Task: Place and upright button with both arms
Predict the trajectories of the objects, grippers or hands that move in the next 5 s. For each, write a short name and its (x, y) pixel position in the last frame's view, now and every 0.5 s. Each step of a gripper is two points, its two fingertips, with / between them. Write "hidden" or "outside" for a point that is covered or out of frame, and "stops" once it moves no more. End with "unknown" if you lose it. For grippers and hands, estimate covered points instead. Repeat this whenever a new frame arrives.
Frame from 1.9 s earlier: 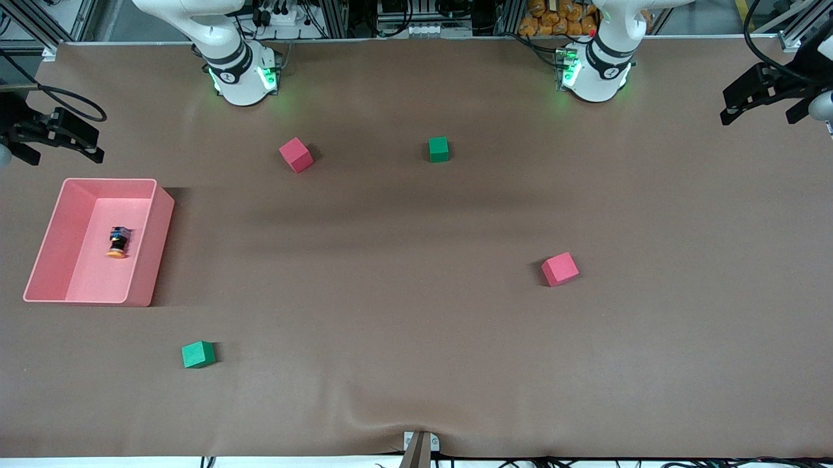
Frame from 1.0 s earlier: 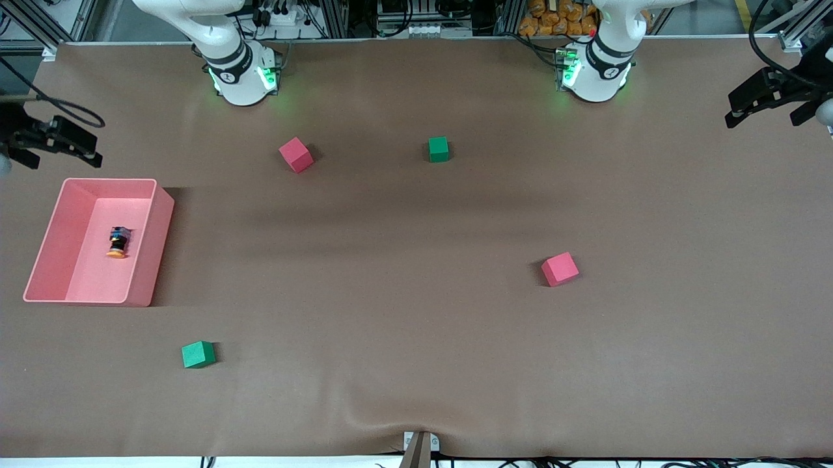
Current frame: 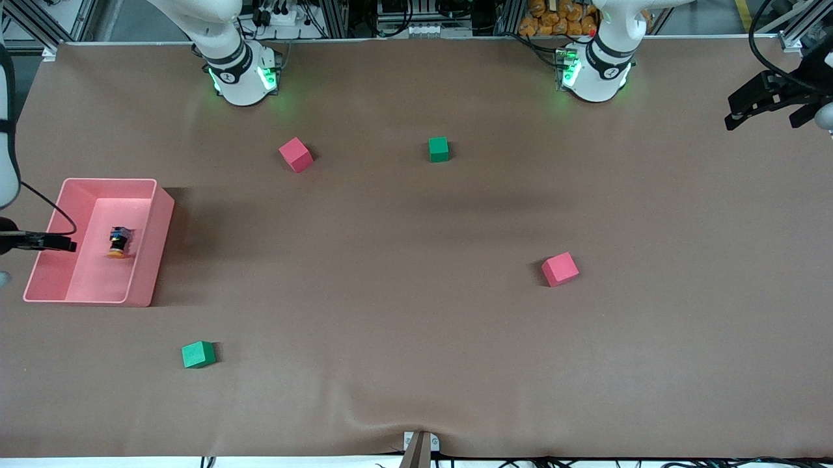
orange-capped push button: (118, 243) (118, 243) (119, 243) (121, 243) (119, 243) (113, 247) (101, 248) (152, 251) (288, 253) (418, 250) (428, 251)
robot's left gripper: (730, 126)/(791, 122) (729, 126)/(790, 122) (728, 126)/(789, 122) (728, 125)/(789, 122) (728, 125)/(789, 122) (728, 125)/(789, 122) (728, 125)/(789, 122) (714, 133)/(773, 131) (697, 144)/(754, 143) (683, 159)/(736, 160) (659, 171)/(709, 174)
robot's right gripper: (31, 245)/(72, 247) (69, 251)/(104, 252) (89, 250)/(120, 251) (109, 251)/(124, 251) (110, 251)/(122, 251) (103, 258)/(116, 257) (86, 257)/(100, 256) (137, 266)/(153, 265) (280, 269)/(296, 266) (406, 261)/(420, 256) (422, 260)/(436, 256)

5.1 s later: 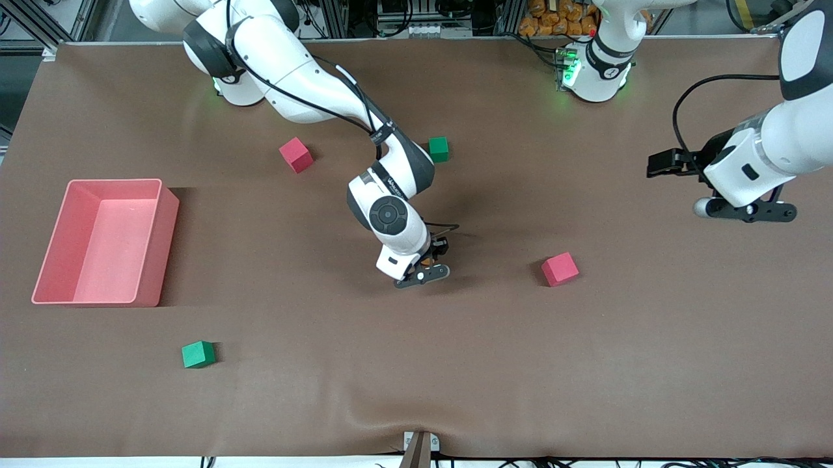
robot's left gripper: (650, 173)/(698, 176) (625, 179)/(669, 184) (561, 196)/(603, 206) (472, 218)/(512, 228) (421, 231)/(457, 237) (421, 241)/(452, 247) (417, 242)/(446, 246) (418, 242)/(441, 246) (419, 242)/(439, 245) stops
robot's right gripper: (420, 261)/(435, 257) (412, 266)/(445, 257) (363, 280)/(401, 275) (221, 259)/(263, 263) (79, 221)/(129, 227) (31, 169)/(87, 176) (36, 164)/(92, 168) (26, 169)/(85, 166) stops

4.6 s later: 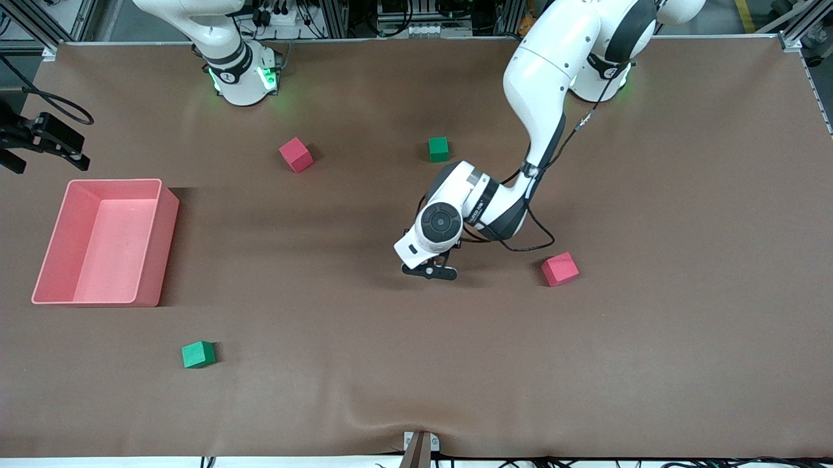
orange-capped push button: hidden hidden hidden (415, 262) (402, 258) (405, 255) (407, 246) (403, 236) stops
robot's left gripper: (421, 241)/(437, 244) (423, 242)/(435, 244) (414, 251)/(427, 250) (399, 258)/(412, 254) (387, 254)/(398, 248) (397, 252)/(407, 247) (398, 244)/(409, 238) (396, 236)/(406, 231) (392, 234)/(412, 224) (376, 215)/(403, 197) (373, 188)/(403, 167)

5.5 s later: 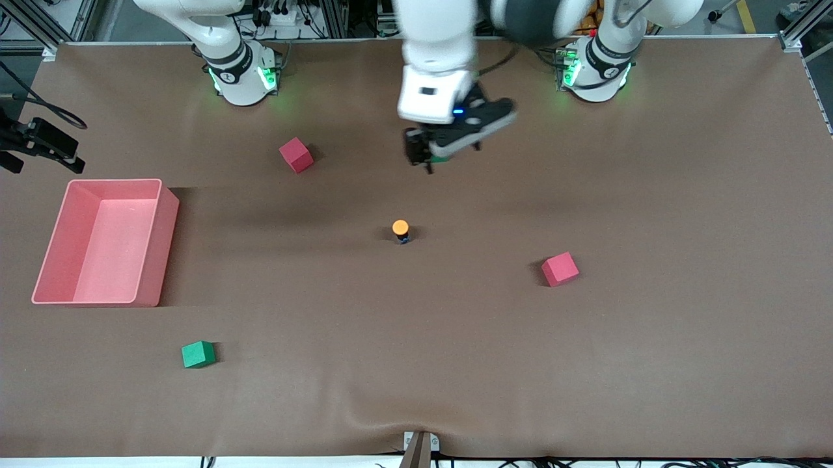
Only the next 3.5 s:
robot's left gripper: (430, 171)/(473, 149) (547, 195)/(598, 176) (634, 218)/(690, 205) (696, 217)/(755, 206) (726, 179)/(784, 172) (719, 167)/(776, 163) (712, 148)/(770, 148) (706, 133)/(765, 133)

